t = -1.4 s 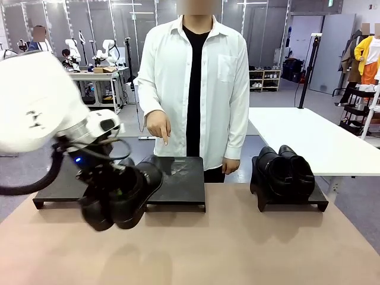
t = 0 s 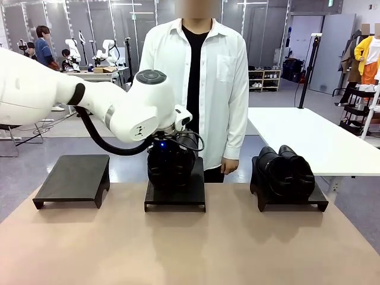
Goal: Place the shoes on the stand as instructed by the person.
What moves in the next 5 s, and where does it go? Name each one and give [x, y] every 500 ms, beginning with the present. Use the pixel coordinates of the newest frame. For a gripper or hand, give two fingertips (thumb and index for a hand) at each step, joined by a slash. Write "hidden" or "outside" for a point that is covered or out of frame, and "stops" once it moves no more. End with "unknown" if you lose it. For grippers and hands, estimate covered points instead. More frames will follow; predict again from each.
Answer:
pair of black leather shoes: [173, 161] [174, 166] [174, 170] stops
hand on the left: outside outside outside outside outside outside [154, 164]/[151, 167] [156, 165]/[153, 168] [160, 166]/[157, 170] [165, 167]/[162, 171] [162, 166]/[159, 170]
hand on the right: [221, 172]/[226, 174] [221, 172]/[225, 174] [221, 171]/[225, 173] [221, 170]/[225, 172] [221, 171]/[225, 173] [222, 172]/[226, 174] [223, 173]/[226, 175] [226, 173]/[230, 175] [231, 173]/[235, 175] [236, 172]/[240, 175] [232, 171]/[236, 174]
robot's left gripper: [172, 165]/[170, 165] [173, 170]/[171, 169] [173, 177]/[171, 176] [184, 175]/[163, 173] [183, 171]/[162, 169] [183, 168]/[159, 166] [183, 169]/[159, 167] [183, 169]/[159, 167] [180, 144]/[155, 147] [133, 137]/[110, 149] [51, 156]/[40, 177]

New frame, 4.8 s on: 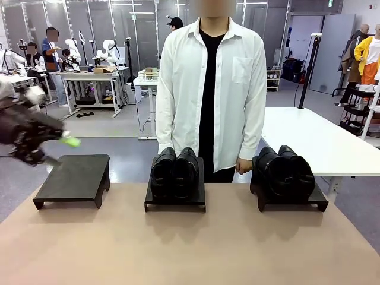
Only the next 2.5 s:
hand on the left: [166, 166]/[163, 170] [156, 167]/[153, 170] [142, 171]/[140, 175] [128, 175]/[125, 179] [130, 176]/[127, 180] [143, 176]/[140, 180]
hand on the right: [236, 172]/[240, 174] [226, 171]/[230, 173] [210, 171]/[213, 174] [199, 170]/[201, 173] [200, 172]/[203, 175] [207, 176]/[210, 179]
robot's left gripper: [84, 145]/[68, 162] [7, 174]/[3, 197] outside outside stops

